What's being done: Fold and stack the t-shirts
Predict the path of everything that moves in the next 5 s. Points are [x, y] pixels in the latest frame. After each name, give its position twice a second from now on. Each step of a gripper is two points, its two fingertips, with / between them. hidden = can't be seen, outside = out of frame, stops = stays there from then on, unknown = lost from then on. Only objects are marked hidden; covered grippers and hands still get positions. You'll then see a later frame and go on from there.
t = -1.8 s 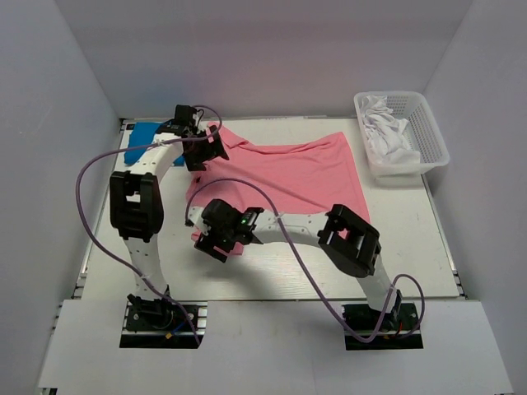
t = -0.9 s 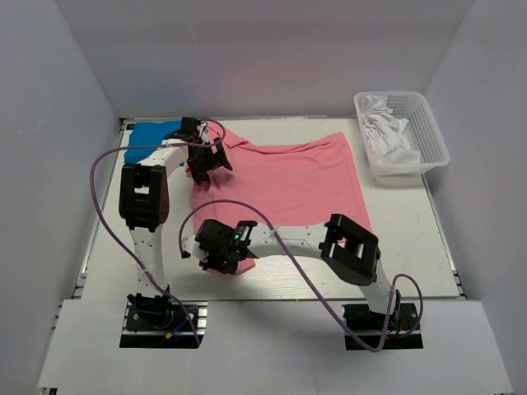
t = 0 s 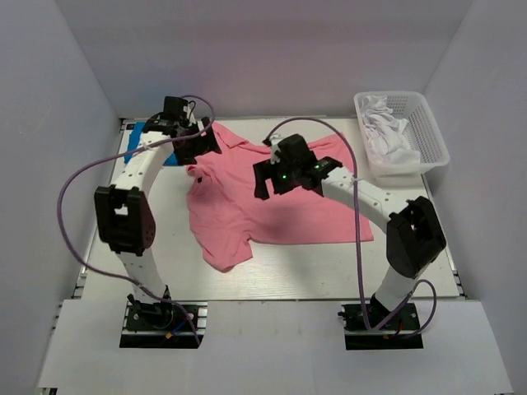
pink t-shirt: [275, 193] [275, 193] [275, 193] [275, 193] [275, 193] [272, 197] [268, 202] [268, 202] [268, 202] [267, 199] [267, 192]
robot's left gripper: [198, 162]/[221, 153] [184, 263]/[204, 248] [200, 264]/[207, 259] [205, 263]/[213, 258] [213, 256]/[213, 256] [196, 275]/[196, 275] [180, 286]/[204, 277] [188, 288]/[202, 281] [201, 287]/[203, 286] [214, 263]/[214, 263] [230, 218]/[230, 218]
robot's right gripper: [254, 195]/[275, 187] [287, 189]/[309, 190] [328, 202]/[351, 212] [345, 213]/[367, 226] [355, 216]/[377, 229] [358, 226]/[380, 240] [354, 234]/[374, 249] [352, 238]/[371, 253] [351, 237]/[361, 246] [356, 244]/[356, 244] [359, 218]/[359, 218]

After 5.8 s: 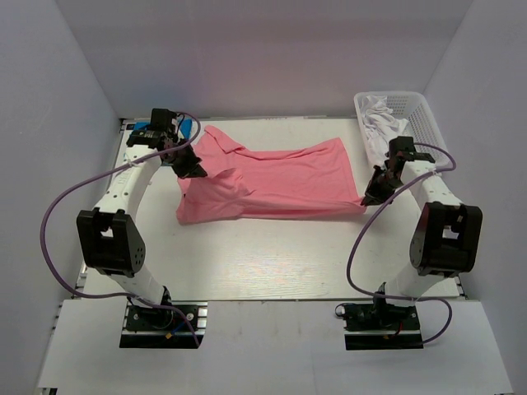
pink t-shirt: [266, 179] [265, 176] [264, 175] [264, 176] [265, 180] [264, 185] [264, 183] [263, 181] [263, 180] [263, 186] [265, 199]
robot's left gripper: [205, 174]/[205, 174] [198, 165]/[198, 165] [194, 170]/[194, 170] [194, 181]/[194, 181] [182, 210]/[182, 210] [189, 218]/[189, 218] [189, 202]/[189, 202] [193, 192]/[193, 192] [187, 173]/[207, 159] [188, 203]/[208, 187] [191, 221]/[210, 205]
robot's right gripper: [363, 204]/[363, 204] [357, 191]/[357, 191] [350, 180]/[350, 180] [352, 185]/[352, 185] [361, 204]/[361, 204] [359, 203]/[359, 203] [355, 188]/[355, 188] [350, 179]/[350, 179] [330, 165]/[353, 171] [323, 183]/[345, 189] [331, 197]/[351, 208]

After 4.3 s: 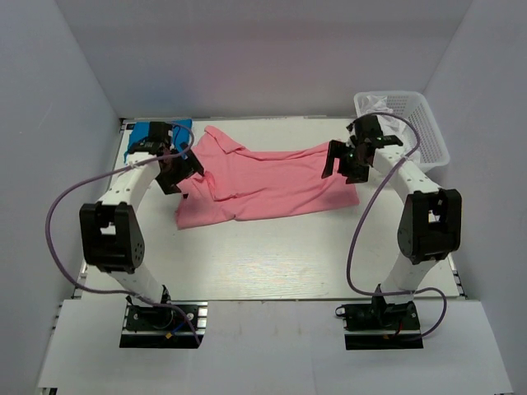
pink t-shirt: [263, 180] [264, 193] [266, 206] [267, 217] stops
robot's left gripper: [182, 190]/[203, 175] [192, 214]/[211, 198] [187, 244]/[205, 226] [183, 225]/[204, 207] [207, 240]/[225, 231] [216, 237]/[216, 237] [222, 224]/[222, 224] [225, 209]/[233, 207] [211, 193]/[236, 187] [195, 163]/[217, 156] [202, 158]/[212, 156]
robot's right gripper: [323, 177]/[346, 182] [326, 191]/[346, 200] [336, 213]/[355, 227] [339, 213]/[361, 224] [342, 214]/[365, 225] [347, 217]/[370, 228] [348, 216]/[372, 227] [351, 212]/[374, 222] [348, 196]/[371, 205] [346, 174]/[368, 183] [345, 173]/[367, 181]

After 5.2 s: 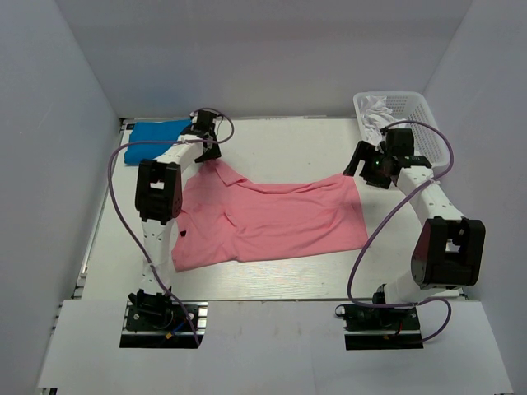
pink t-shirt: [267, 217] [267, 217] [267, 217] [267, 217] [267, 217] [268, 220] [273, 226] [273, 231] stops
robot's left gripper: [203, 160]/[214, 158] [207, 156]/[210, 156] [206, 154]/[206, 154] [207, 157]/[207, 157] [205, 160]/[205, 160] [199, 181]/[199, 181] [197, 229]/[197, 229] [196, 255]/[196, 255] [184, 268]/[206, 252] [189, 228]/[211, 213] [197, 232]/[219, 219]
robot's right gripper: [345, 173]/[367, 182] [345, 173]/[367, 182] [340, 175]/[362, 183] [335, 169]/[356, 174] [345, 174]/[346, 174] [350, 171]/[350, 171] [355, 177]/[355, 177] [356, 183]/[356, 183] [352, 196]/[376, 204] [331, 187]/[356, 191] [302, 205]/[325, 203]

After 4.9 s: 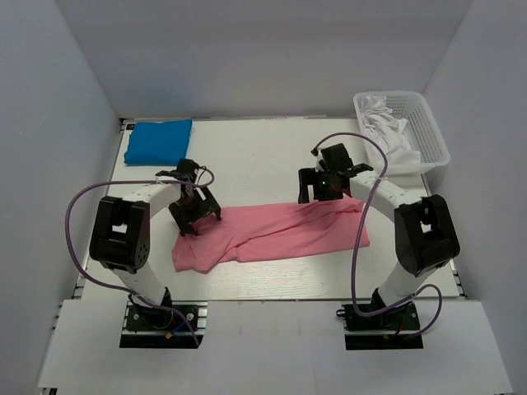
pink t-shirt: [271, 233] [269, 231] [273, 215] [283, 199] [286, 204] [285, 198] [283, 195] [282, 195] [282, 195] [282, 195] [281, 188]
robot's left gripper: [197, 233]/[219, 219] [194, 229]/[216, 217] [200, 202]/[222, 192] [242, 148]/[259, 138] [274, 135]/[285, 123] [271, 124]/[281, 113] [265, 92]/[282, 83] [255, 228]/[278, 224] [256, 277]/[278, 278] [269, 275]/[272, 275] [268, 261]/[268, 261]
robot's right gripper: [300, 201]/[322, 198] [337, 224]/[362, 226] [336, 210]/[360, 214] [298, 233]/[319, 231] [269, 272]/[284, 262] [247, 261]/[260, 247] [271, 227]/[292, 220] [312, 251]/[337, 255] [310, 264]/[334, 268] [312, 266]/[324, 268] [311, 252]/[311, 252]

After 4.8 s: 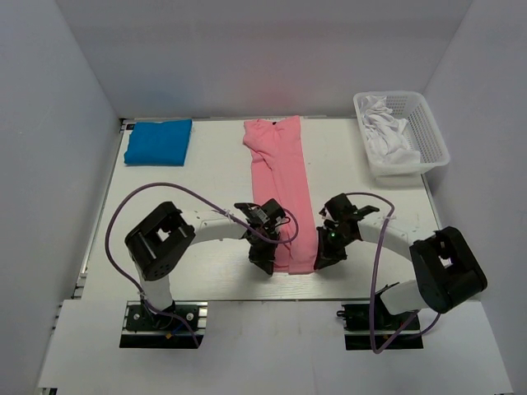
pink t-shirt: [282, 195] [280, 176] [277, 167] [277, 164] stops
robot's left gripper: [271, 272]/[271, 272] [266, 219]/[266, 219] [258, 181]/[258, 181] [257, 172]/[257, 172] [257, 170]/[257, 170] [235, 149]/[254, 138] [228, 178]/[249, 169] [209, 195]/[232, 185] [212, 205]/[234, 195] [237, 206]/[259, 201] [251, 205]/[262, 203]
robot's right gripper: [315, 267]/[315, 267] [304, 209]/[304, 209] [301, 170]/[301, 170] [301, 169]/[301, 169] [301, 162]/[301, 162] [288, 135]/[305, 143] [281, 159]/[299, 163] [264, 165]/[281, 168] [265, 140]/[282, 145] [305, 162]/[324, 169] [299, 194]/[314, 201]

